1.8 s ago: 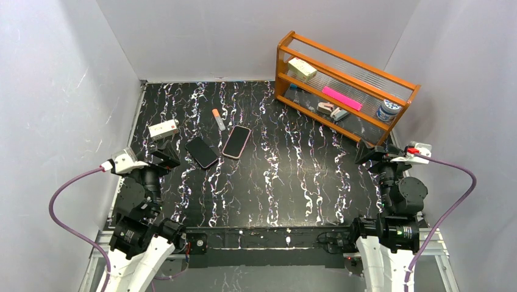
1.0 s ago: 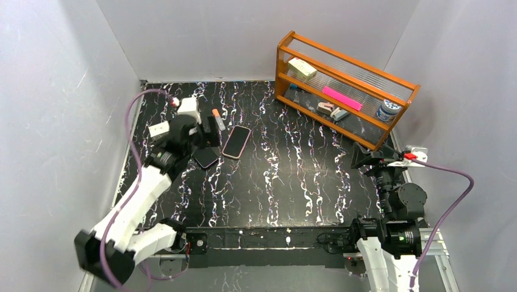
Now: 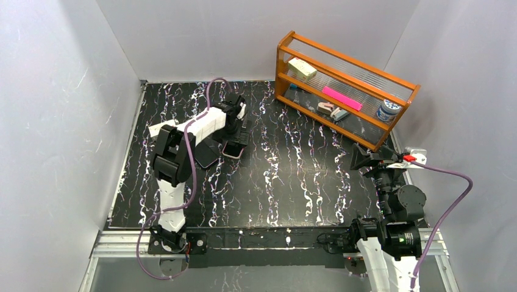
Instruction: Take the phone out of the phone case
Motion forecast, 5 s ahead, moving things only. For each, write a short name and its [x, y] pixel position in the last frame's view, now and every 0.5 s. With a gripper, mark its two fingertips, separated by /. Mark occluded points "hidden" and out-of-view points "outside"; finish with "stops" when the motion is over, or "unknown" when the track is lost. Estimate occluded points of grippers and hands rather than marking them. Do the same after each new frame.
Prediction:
black smartphone: [237, 142] [237, 142] [237, 142] [236, 141] [237, 142] [240, 144] [249, 149] [255, 152] [260, 152] [266, 148] [274, 143]
pink phone case: [237, 142] [237, 142] [237, 142] [236, 141] [237, 142] [240, 144] [249, 149] [255, 152] [261, 152] [267, 148] [275, 143]
robot's left gripper: [224, 144]/[244, 147] [229, 142]/[249, 148] [224, 141]/[244, 147] [226, 142]/[245, 147] [230, 143]/[244, 147] [234, 147]/[249, 147] [244, 155]/[257, 148] [253, 163]/[263, 153] [257, 159]/[265, 147] [258, 159]/[267, 148] [253, 144]/[267, 135]
robot's right gripper: [355, 143]/[381, 145] [355, 143]/[381, 145] [355, 143]/[381, 145] [355, 143]/[381, 145] [354, 144]/[380, 145] [330, 142]/[352, 139] [302, 152]/[317, 151] [270, 164]/[286, 162] [262, 165]/[276, 164] [262, 158]/[264, 158] [276, 152]/[278, 152]

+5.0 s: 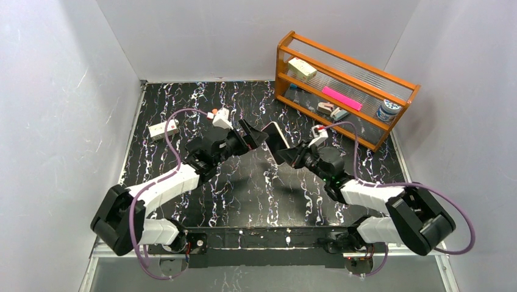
black smartphone: [276, 143] [275, 142] [274, 141] [272, 140] [269, 139] [265, 138] [263, 137] [263, 134] [262, 132] [257, 129] [257, 128]
pink phone case: [276, 143] [275, 142] [274, 141] [272, 140] [269, 139] [265, 138] [263, 137] [263, 134] [262, 132] [257, 129] [257, 128]
robot's left gripper: [252, 141]/[267, 134] [261, 138]/[271, 134] [271, 135]/[275, 133] [272, 131]/[272, 130] [265, 131]/[265, 131] [261, 128]/[261, 127] [261, 130]/[261, 129] [263, 134]/[263, 133] [262, 131]/[262, 130] [258, 128]/[258, 127] [257, 127]/[257, 127]
robot's right gripper: [279, 151]/[280, 151] [284, 148]/[285, 148] [280, 149]/[280, 149] [279, 147]/[278, 147] [276, 151]/[276, 151] [271, 155]/[272, 154] [271, 156]/[271, 156] [271, 153]/[271, 153] [269, 152]/[270, 150] [263, 155]/[263, 153] [263, 151]/[263, 150]

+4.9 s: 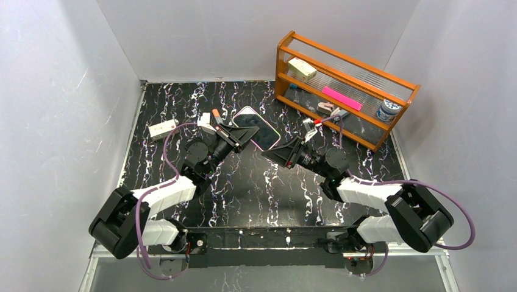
black smartphone: [257, 128] [256, 128] [252, 129] [250, 131] [249, 134] [250, 137] [251, 137] [251, 138] [252, 137] stops
pink phone case: [257, 128] [256, 128] [252, 129] [250, 131] [249, 134] [250, 137] [251, 137] [251, 138] [252, 137] stops
robot's left gripper: [257, 127]/[257, 127] [258, 128]/[258, 127] [258, 130]/[258, 129] [246, 122]/[246, 121] [251, 135]/[251, 135] [252, 138]/[253, 138] [253, 138]/[254, 138] [253, 138]/[254, 138] [254, 139]/[255, 139] [255, 137]/[255, 137] [259, 135]/[259, 135]
robot's right gripper: [263, 152]/[264, 150] [263, 151]/[263, 150] [262, 151]/[262, 151] [270, 153]/[274, 147] [264, 159]/[266, 148] [260, 162]/[260, 153] [260, 163]/[259, 159] [260, 163]/[259, 159] [259, 162]/[259, 157] [262, 159]/[262, 156] [264, 155]/[264, 152]

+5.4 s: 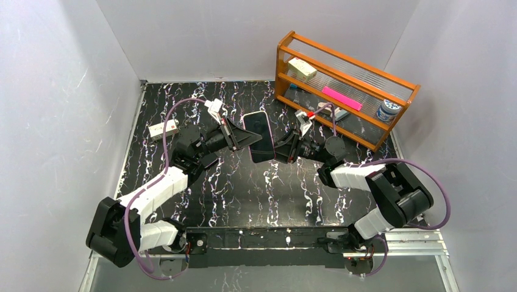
black smartphone: [259, 136] [261, 131] [267, 133] [268, 142] [267, 146] [267, 148] [266, 148] [266, 152] [267, 156] [265, 156] [263, 152]
pink phone case: [259, 136] [261, 131] [267, 133] [268, 142] [267, 146] [267, 148] [266, 148] [266, 152] [267, 156] [265, 156] [263, 152]
robot's left gripper: [262, 138]/[262, 137] [259, 140]/[268, 138] [241, 139]/[262, 147] [256, 142]/[272, 162] [258, 149]/[266, 163] [260, 148]/[267, 161] [259, 149]/[265, 160] [260, 153]/[263, 159] [262, 156]/[263, 157] [258, 158]/[258, 158] [257, 155]/[260, 160]
robot's right gripper: [263, 152]/[263, 150] [265, 147]/[265, 146] [271, 147]/[271, 148] [270, 155]/[271, 156] [267, 157]/[268, 158] [266, 158]/[267, 159] [265, 159]/[266, 160] [265, 159]/[266, 160] [268, 160]/[269, 161] [263, 158]/[264, 160] [262, 157]/[264, 158]

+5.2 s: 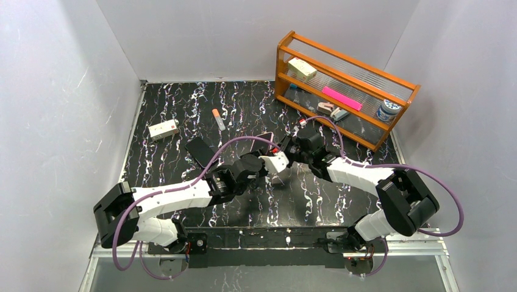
black smartphone: [262, 150] [261, 149] [261, 150] [261, 152] [262, 153] [263, 154] [263, 155] [259, 154] [260, 149] [261, 144] [263, 139]
pink phone case: [262, 150] [261, 149] [261, 150] [261, 152] [262, 153] [263, 154] [263, 154] [261, 148] [270, 145] [279, 141] [288, 138]
robot's left gripper: [258, 153]/[262, 159] [257, 150]/[263, 158] [247, 142]/[257, 155] [250, 144]/[259, 157] [252, 145]/[260, 156] [258, 151]/[259, 152] [256, 153]/[257, 154] [253, 153]/[253, 153] [250, 150]/[250, 150] [250, 144]/[251, 144] [263, 137]/[263, 137]
robot's right gripper: [262, 156]/[263, 157] [261, 154]/[262, 155] [260, 157]/[261, 158] [260, 158]/[261, 159] [259, 158]/[260, 159] [259, 159]/[260, 160] [257, 160]/[258, 161] [259, 157]/[261, 159] [279, 146]/[280, 147] [285, 143]/[292, 148] [288, 142]/[304, 151]

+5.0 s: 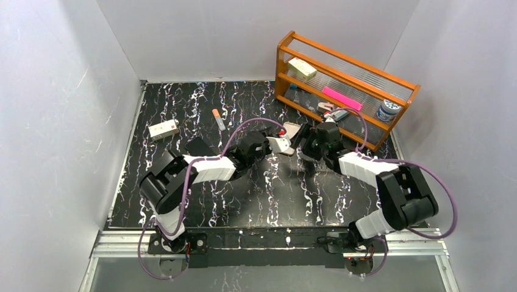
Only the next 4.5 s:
smartphone in dark case: [202, 152] [202, 152] [202, 152] [202, 152] [202, 152] [202, 152] [202, 152] [204, 154] [207, 156] [212, 160]
robot's left gripper: [263, 137]/[263, 137] [259, 137]/[262, 143] [252, 137]/[260, 152] [250, 134]/[260, 152] [226, 129]/[246, 137] [193, 145]/[212, 135] [190, 154]/[207, 142] [191, 157]/[208, 144] [194, 156]/[206, 147] [206, 161]/[218, 151]
robot's right gripper: [288, 142]/[303, 151] [295, 145]/[312, 153] [298, 147]/[314, 154] [299, 148]/[316, 155] [305, 150]/[323, 156] [314, 146]/[333, 151] [314, 145]/[334, 151] [314, 146]/[334, 152] [308, 148]/[327, 152] [289, 157]/[305, 160]

